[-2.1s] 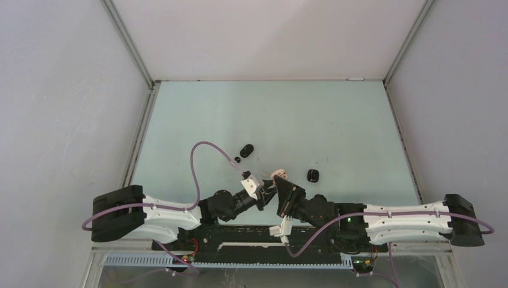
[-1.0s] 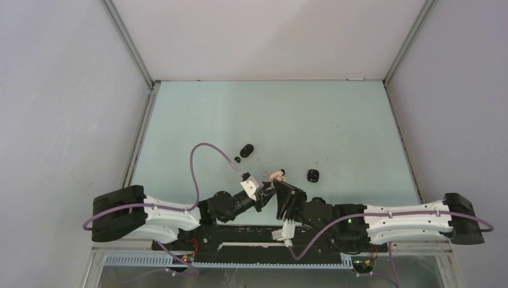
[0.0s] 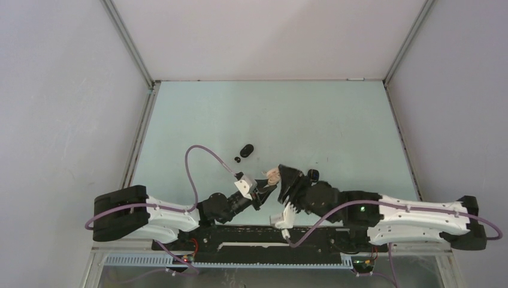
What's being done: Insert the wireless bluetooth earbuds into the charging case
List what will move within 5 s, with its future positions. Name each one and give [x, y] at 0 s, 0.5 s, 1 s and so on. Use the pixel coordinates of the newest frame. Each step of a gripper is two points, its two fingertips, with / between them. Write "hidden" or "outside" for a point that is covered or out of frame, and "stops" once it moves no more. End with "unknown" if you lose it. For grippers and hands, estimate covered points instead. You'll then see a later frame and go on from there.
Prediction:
pale pink charging case: [273, 176] [264, 171] [255, 167] stops
pale pink earbud: [277, 172] [286, 177] [294, 179] hidden hidden hidden hidden hidden hidden hidden hidden
robot's left gripper: [273, 181]/[276, 184] [267, 178]/[270, 180] [255, 172]/[258, 175] stops
robot's right gripper: [284, 172]/[279, 166] [312, 155]/[313, 149] [301, 180]/[305, 174] [297, 183]/[302, 177] [295, 181]/[298, 177] [294, 179]/[297, 176] [295, 177]/[299, 174] [297, 177]/[301, 173] stops

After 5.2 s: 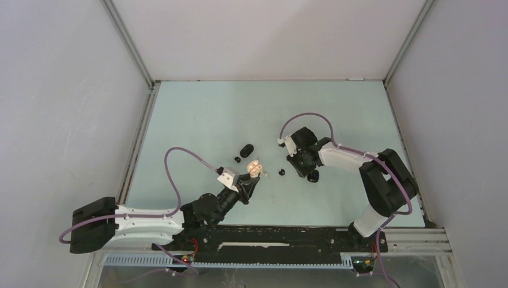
pale pink charging case: [255, 168] [260, 171] [271, 171] [274, 173] stops
pale pink earbud: hidden hidden [280, 173] [277, 172] [272, 176] [273, 175] [272, 175] [270, 177] stops
robot's left gripper: [255, 174]/[258, 176] [260, 177]/[263, 179] [270, 175]/[273, 178] [275, 179]/[278, 182] stops
robot's right gripper: [301, 174]/[303, 172] [305, 156]/[306, 152] [287, 164]/[287, 162] [277, 174]/[276, 173] [273, 176]/[272, 175] [274, 175]/[273, 174] [274, 176]/[273, 175] [272, 177]/[271, 176] [271, 179]/[270, 178] [272, 182]/[268, 180] [275, 179]/[269, 176]

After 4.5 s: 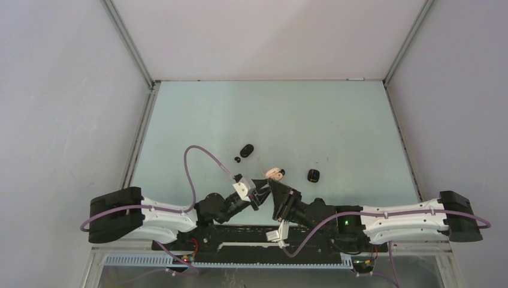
pale pink charging case: [273, 175] [274, 176] [273, 176] [272, 177] [275, 181] [280, 186] [285, 187] [287, 187] [287, 189] hidden hidden
pale pink earbud: [268, 180] [268, 177] [268, 175] [274, 170] hidden hidden hidden hidden hidden hidden hidden
robot's left gripper: [273, 181]/[276, 184] [273, 181]/[276, 185] [274, 183]/[277, 186] [272, 182]/[275, 186] [274, 184]/[276, 188] [278, 192]/[280, 196] [284, 190]/[285, 194] [287, 192]/[288, 197] [293, 197]/[295, 202] stops
robot's right gripper: [272, 182]/[268, 180] [275, 179]/[269, 176] [276, 176]/[268, 173] [279, 171]/[271, 168] [305, 159]/[304, 146] [300, 157]/[300, 152] [298, 190]/[296, 184] [296, 197]/[292, 187] [296, 200]/[290, 190] stops

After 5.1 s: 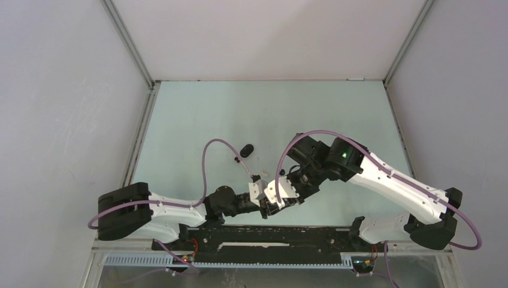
pale pink charging case: hidden hidden [290, 187] [287, 184] [287, 184] [287, 183] [287, 181] [287, 183] [273, 177] [254, 169] [244, 166]
pale pink earbud: hidden hidden [295, 189] [291, 185] [292, 183] [292, 183] [297, 181] [291, 192] [288, 197] [288, 197] hidden
robot's left gripper: [293, 198]/[294, 202] [293, 196]/[295, 200] [289, 191]/[291, 194] [286, 187]/[288, 191] [286, 187]/[288, 191] [285, 186]/[287, 190] [286, 185]/[288, 189] [287, 189]/[288, 193] [269, 182]/[272, 185] [251, 172]/[254, 174] [246, 171]/[249, 173]
robot's right gripper: [294, 197]/[291, 193] [295, 194]/[293, 190] [299, 185]/[298, 181] [300, 185]/[299, 181] [297, 181]/[297, 177] [296, 182]/[295, 179] [293, 179]/[292, 168] [308, 173]/[307, 160] [309, 188]/[310, 181] [291, 194]/[294, 185] [288, 201]/[292, 191]

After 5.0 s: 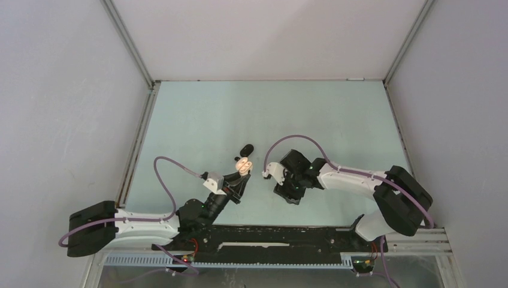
pale pink charging case: [244, 165] [243, 165] [249, 172] [264, 179] [270, 182] [265, 178] [259, 173] [257, 173] [257, 173] [258, 177] [269, 176]
robot's left gripper: [245, 171]/[249, 173] [245, 171]/[248, 173] [249, 177]/[252, 179] [268, 185]/[270, 188] [273, 187]/[275, 191] [264, 182]/[267, 184] [258, 179]/[261, 181] [257, 179]/[260, 181] [257, 179]/[260, 181] [257, 184]/[260, 186] [272, 180]/[274, 183]
robot's right gripper: [289, 202]/[292, 192] [289, 198]/[291, 193] [297, 195]/[297, 192] [300, 184]/[299, 181] [302, 175]/[301, 171] [301, 183]/[303, 179] [292, 180]/[299, 176] [294, 183]/[299, 179] [297, 181]/[298, 180] [307, 161]/[307, 158] [295, 161]/[294, 160]

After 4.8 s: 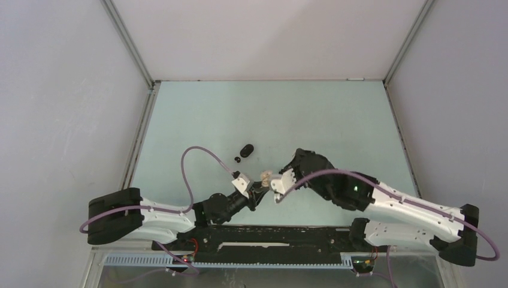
pale pink charging case: [267, 178] [272, 173] [274, 170] [274, 169] [274, 169] [275, 169] [275, 170] [276, 170] [275, 170] [274, 170] [263, 169]
pale pink earbud: hidden [287, 159] [285, 161] [282, 164] [282, 165] [282, 165] [282, 165] [282, 166] [280, 168] [279, 170] [296, 181]
robot's left gripper: [266, 184]/[269, 186] [273, 178]/[276, 181] [273, 176]/[276, 178] [274, 175]/[276, 177] [274, 175]/[277, 178] [274, 175]/[277, 178] [275, 176]/[278, 179] [276, 176]/[279, 179] [276, 176]/[279, 179] [276, 176]/[279, 179] [272, 176]/[275, 178]
robot's right gripper: [298, 152]/[298, 150] [291, 159]/[290, 158] [286, 162]/[285, 161] [286, 162]/[284, 162] [285, 164]/[284, 163] [285, 164]/[284, 163] [284, 164]/[283, 164] [285, 165]/[284, 165] [284, 167]/[283, 167] [280, 170]/[279, 170] [294, 168]/[293, 167]

